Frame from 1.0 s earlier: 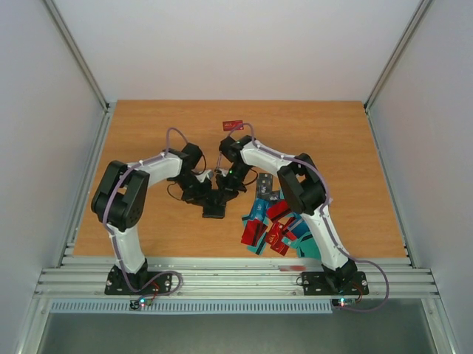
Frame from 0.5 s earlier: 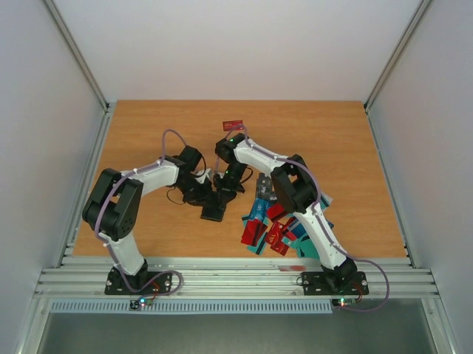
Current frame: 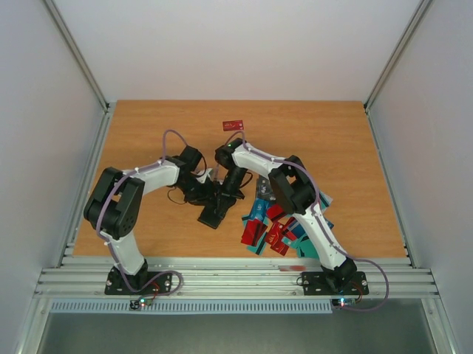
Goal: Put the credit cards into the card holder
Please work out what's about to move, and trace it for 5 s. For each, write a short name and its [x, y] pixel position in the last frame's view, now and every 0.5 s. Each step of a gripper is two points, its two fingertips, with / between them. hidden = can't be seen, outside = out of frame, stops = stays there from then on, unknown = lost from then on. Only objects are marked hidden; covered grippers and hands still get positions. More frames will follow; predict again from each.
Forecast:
robot's left gripper: [214, 205]/[218, 204] [214, 205]/[218, 205] [213, 204]/[217, 204] [213, 204]/[216, 204] [214, 201]/[218, 201] [208, 208]/[211, 208] [202, 213]/[207, 213] [203, 206]/[210, 206] stops
robot's right gripper: [217, 215]/[218, 215] [216, 215]/[217, 215] [216, 208]/[217, 208] [216, 209]/[217, 209] [213, 209]/[214, 209] [213, 208]/[214, 208] [212, 202]/[213, 202] [226, 215]/[227, 215] [218, 214]/[219, 214] [214, 213]/[215, 212] [213, 214]/[214, 214]

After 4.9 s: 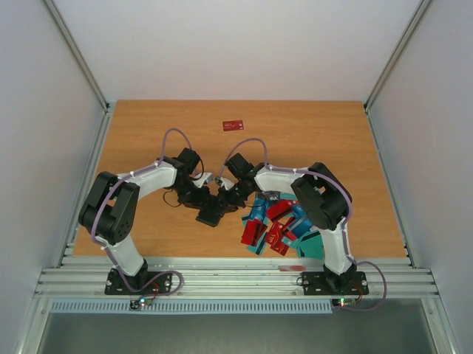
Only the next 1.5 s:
robot's left gripper: [206, 209]/[212, 209] [206, 209]/[212, 209] [205, 209]/[211, 209] [202, 196]/[209, 197]
robot's right gripper: [213, 214]/[214, 214] [210, 216]/[210, 216] [209, 215]/[210, 215] [204, 204]/[207, 204]

